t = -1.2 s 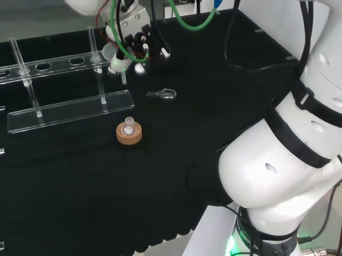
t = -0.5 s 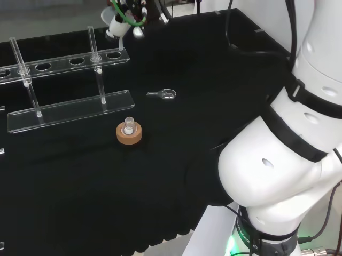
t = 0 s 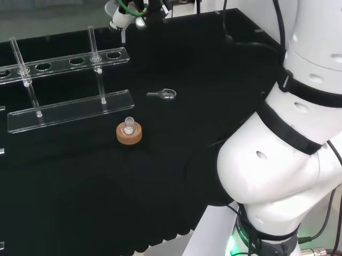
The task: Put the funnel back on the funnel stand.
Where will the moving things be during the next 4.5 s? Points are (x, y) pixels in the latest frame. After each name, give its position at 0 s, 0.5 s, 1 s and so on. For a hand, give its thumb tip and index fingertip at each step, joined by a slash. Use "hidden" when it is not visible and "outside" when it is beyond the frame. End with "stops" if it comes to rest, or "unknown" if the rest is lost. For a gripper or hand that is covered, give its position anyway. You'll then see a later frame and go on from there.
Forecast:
translucent plastic funnel: (121, 18) (113, 23) (114, 29) (112, 33) (111, 40) (111, 46) (112, 50) stops
five-fingered robot hand: (113, 27)/(119, 13) (106, 31)/(112, 17) (107, 38)/(112, 22) (105, 41)/(109, 25) (104, 47)/(108, 30) (105, 51)/(107, 34) (105, 54)/(106, 33) (105, 52)/(105, 26) (107, 44)/(108, 14) (110, 38)/(113, 5)

